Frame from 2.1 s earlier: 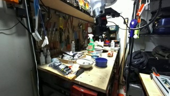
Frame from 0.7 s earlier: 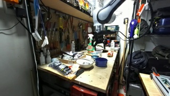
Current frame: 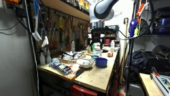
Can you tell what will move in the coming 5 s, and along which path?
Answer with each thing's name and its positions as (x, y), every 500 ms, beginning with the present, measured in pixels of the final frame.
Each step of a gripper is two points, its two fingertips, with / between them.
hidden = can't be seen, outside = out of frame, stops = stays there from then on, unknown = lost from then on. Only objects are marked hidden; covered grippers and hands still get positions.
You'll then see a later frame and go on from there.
gripper: (101, 49)/(93, 51) (100, 49)/(91, 50) (99, 50)/(88, 52) (97, 58)/(86, 61) (96, 63)/(85, 67) (95, 63)/(84, 66) (94, 63)/(83, 65) (90, 66)/(84, 67) (88, 66)/(87, 67) (85, 58)/(85, 58) (82, 50)/(81, 49)

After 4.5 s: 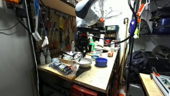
clear safety glasses with dark arms: (84, 59) (85, 60) (86, 62) (87, 62) (87, 62) (87, 62) (87, 62) (87, 62) (88, 60) (89, 56) (91, 52)
gripper: (85, 58)/(84, 58) (82, 49)/(81, 49) (85, 49)/(81, 49) (89, 54)/(81, 55) (89, 56)/(82, 58) (86, 58)/(80, 60) (86, 61)/(81, 62) (89, 61)/(84, 62) (87, 62)/(86, 62) (84, 54)/(83, 54) (89, 48)/(88, 48)

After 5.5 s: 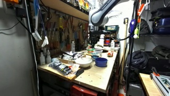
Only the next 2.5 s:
clear safety glasses with dark arms: (93, 49) (96, 52) (95, 54) stops
gripper: (93, 48)/(92, 48) (96, 51)/(95, 51) (96, 52)/(95, 53) (95, 52)/(94, 53) (96, 51)/(92, 52) (95, 45)/(88, 44)

